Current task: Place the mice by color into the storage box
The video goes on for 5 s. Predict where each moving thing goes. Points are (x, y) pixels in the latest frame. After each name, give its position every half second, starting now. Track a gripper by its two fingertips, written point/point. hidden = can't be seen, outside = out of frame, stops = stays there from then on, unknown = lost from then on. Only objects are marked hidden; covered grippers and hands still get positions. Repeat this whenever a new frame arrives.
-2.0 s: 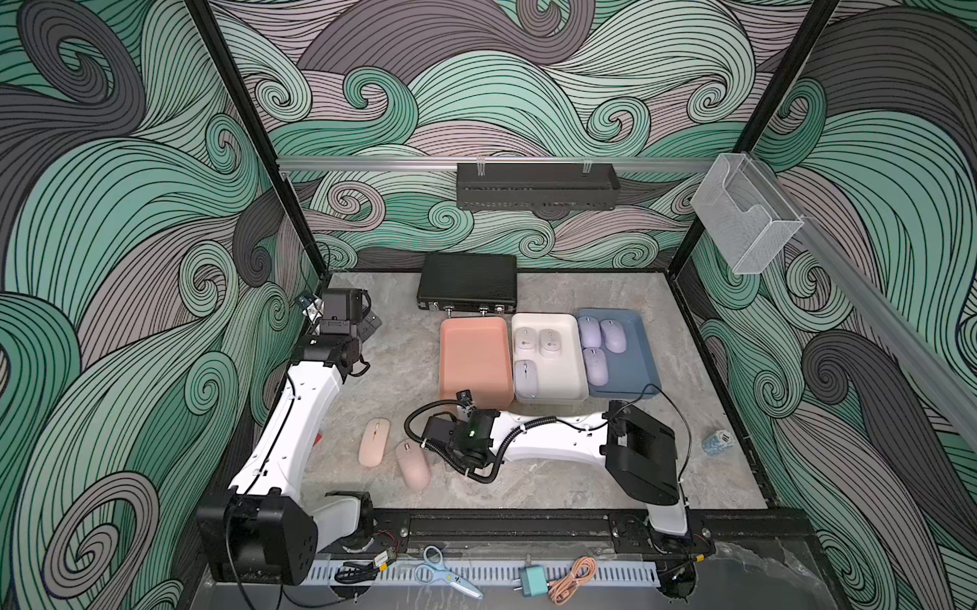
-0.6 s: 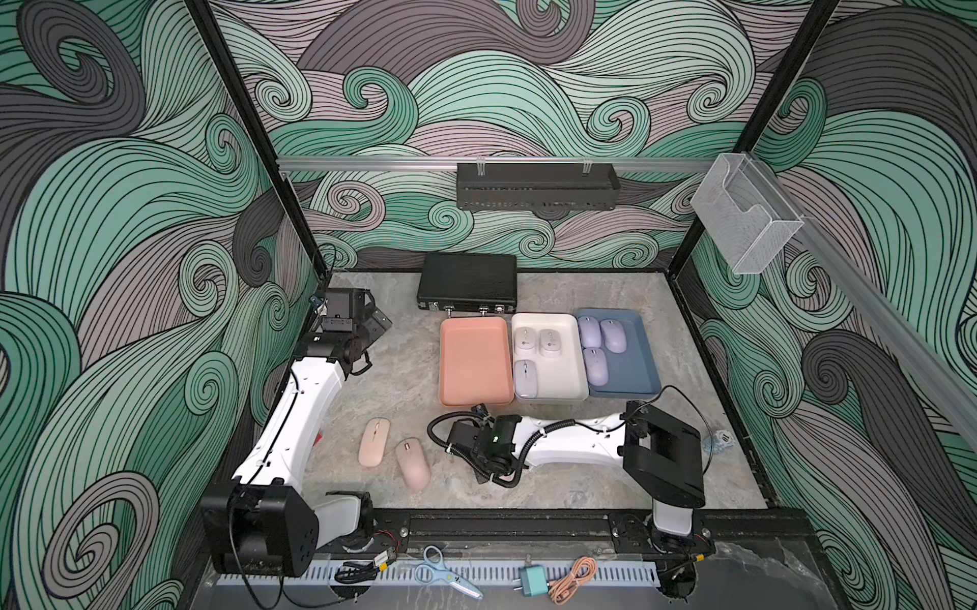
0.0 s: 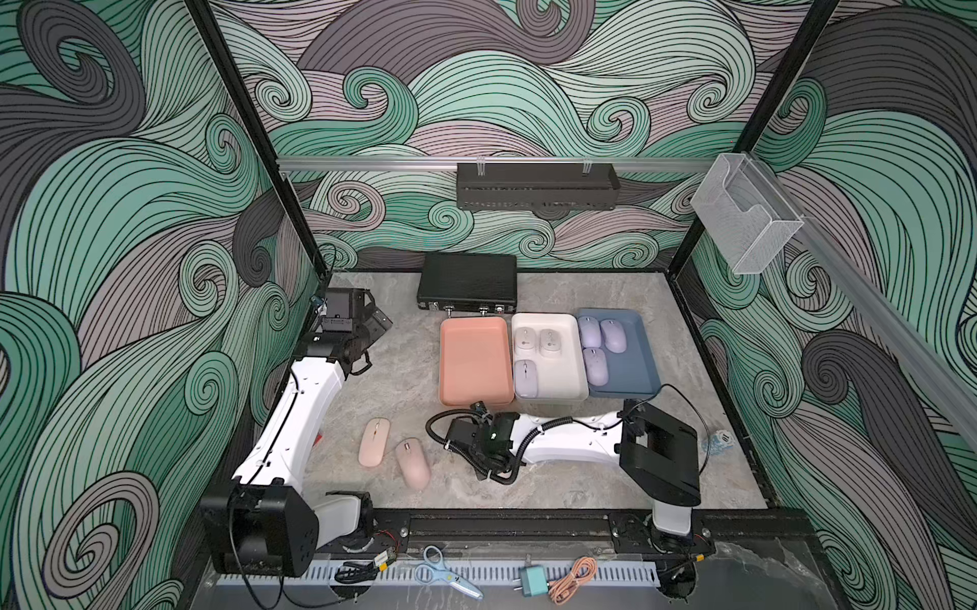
robot's left gripper: (349, 344)/(378, 318) (353, 344)/(382, 318) (355, 343)/(383, 317) (361, 341)/(389, 316) (365, 341)/(392, 316) (368, 342)/(395, 317) (367, 342)/(394, 317) (405, 352)/(425, 327) (386, 349)/(408, 324) stops
robot's right gripper: (483, 464)/(504, 455) (463, 395)/(484, 390) (456, 361)/(475, 358) (451, 357)/(469, 355) (455, 346)/(474, 345) (447, 347)/(469, 347) (454, 341)/(477, 338) (453, 428)/(479, 410) (397, 476)/(428, 448) (400, 476)/(423, 455) (413, 470)/(432, 454)

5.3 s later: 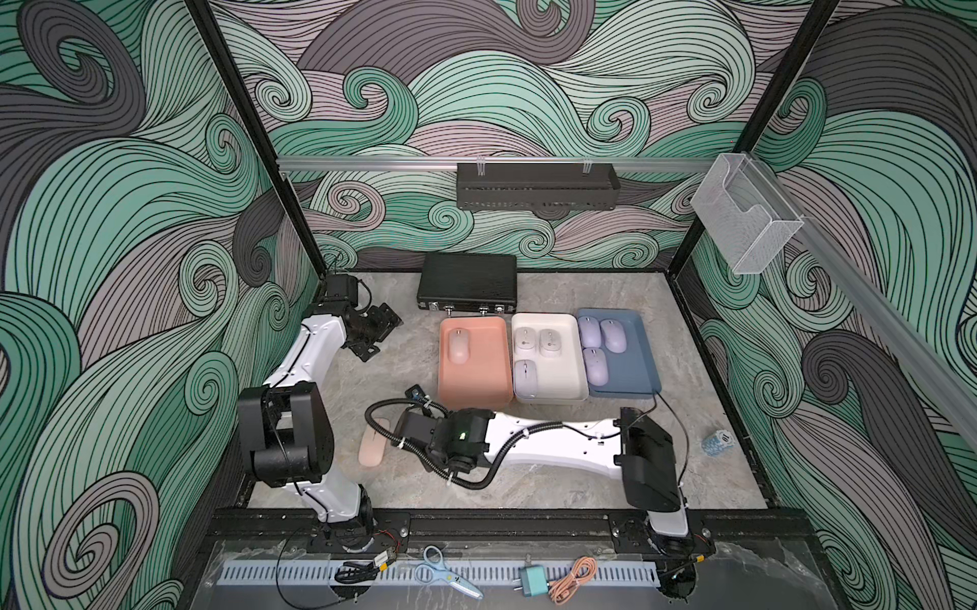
robot's left gripper: (380, 348)/(401, 323) (412, 348)/(435, 326) (404, 348)/(426, 326) (403, 348)/(425, 325) (402, 347)/(423, 325) (378, 346)/(404, 324) (361, 431)/(389, 401) (357, 462)/(384, 427) (367, 464)/(394, 429) (374, 453)/(401, 422) (362, 441)/(391, 420)
robot's right gripper: (423, 442)/(444, 427) (473, 354)/(493, 349) (474, 345)/(493, 342) (474, 345)/(493, 344) (472, 342)/(496, 340) (485, 336)/(515, 331) (531, 381)/(571, 372) (547, 388)/(588, 379) (551, 387)/(592, 379) (548, 387)/(588, 378) (542, 386)/(582, 377)

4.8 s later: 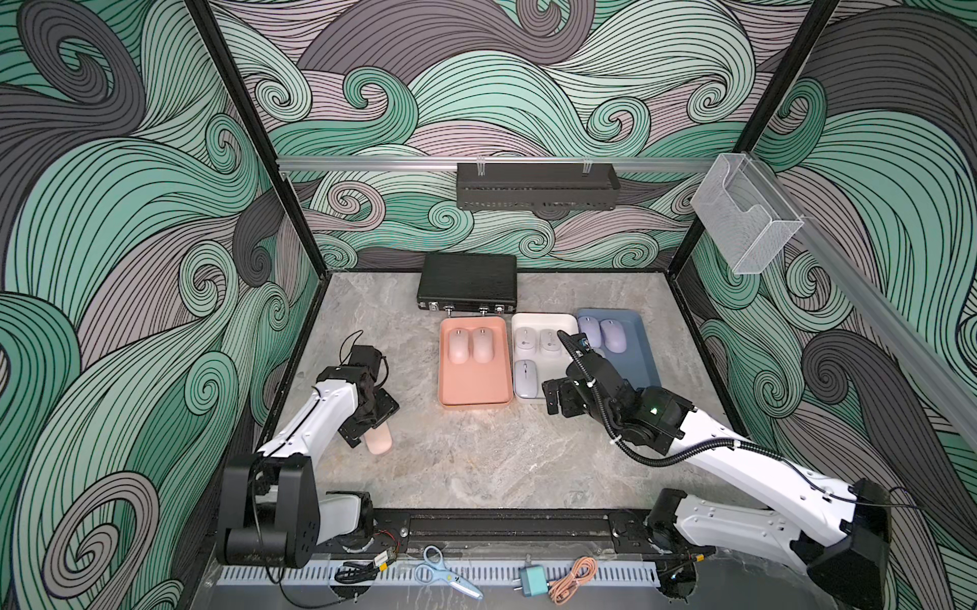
slim peach-pink computer mouse: (376, 432) (377, 432) (380, 432) (395, 390) (459, 369) (457, 376) stops
robot's left gripper: (361, 439)/(388, 415) (366, 437)/(390, 422) (371, 435)/(388, 424) (385, 390)/(404, 380) (452, 366)/(470, 365) (451, 374)/(469, 375) (448, 379)/(467, 380) (444, 371)/(480, 372) (422, 342)/(466, 345) (361, 376)/(404, 377) (352, 368)/(391, 364)
robot's right gripper: (543, 386)/(584, 377) (543, 385)/(583, 376) (543, 386)/(582, 376) (546, 383)/(586, 374) (564, 394)/(604, 389) (569, 394)/(608, 391) (572, 395)/(611, 392) (574, 395)/(615, 391) (581, 375)/(623, 371) (593, 373)/(635, 365) (611, 373)/(651, 372)

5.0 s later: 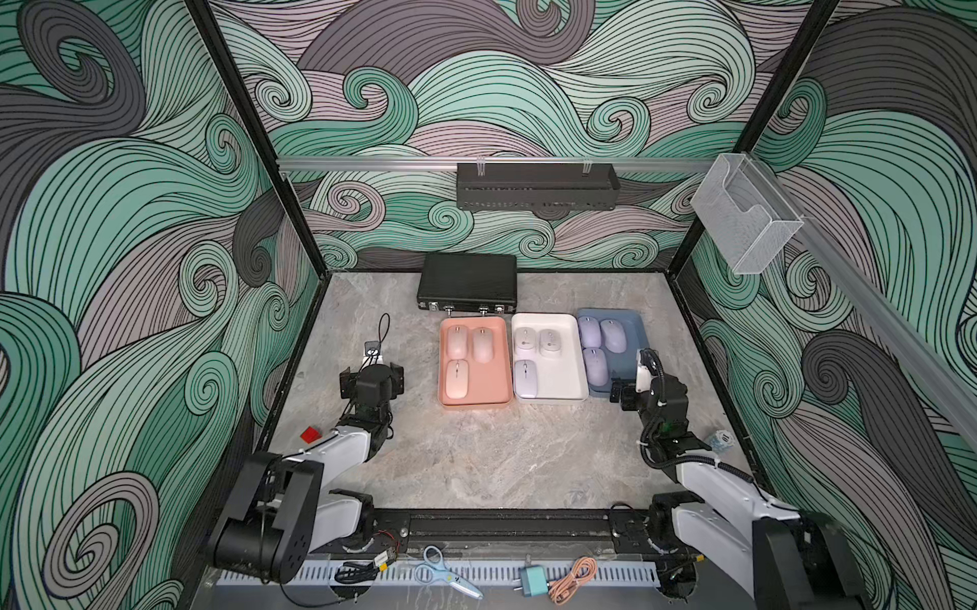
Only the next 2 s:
robot's left gripper: (351, 369)/(390, 365) (357, 352)/(393, 349) stops
robot's right gripper: (613, 373)/(652, 371) (599, 361)/(635, 358) (608, 345)/(644, 346) (606, 347)/(642, 347) unknown

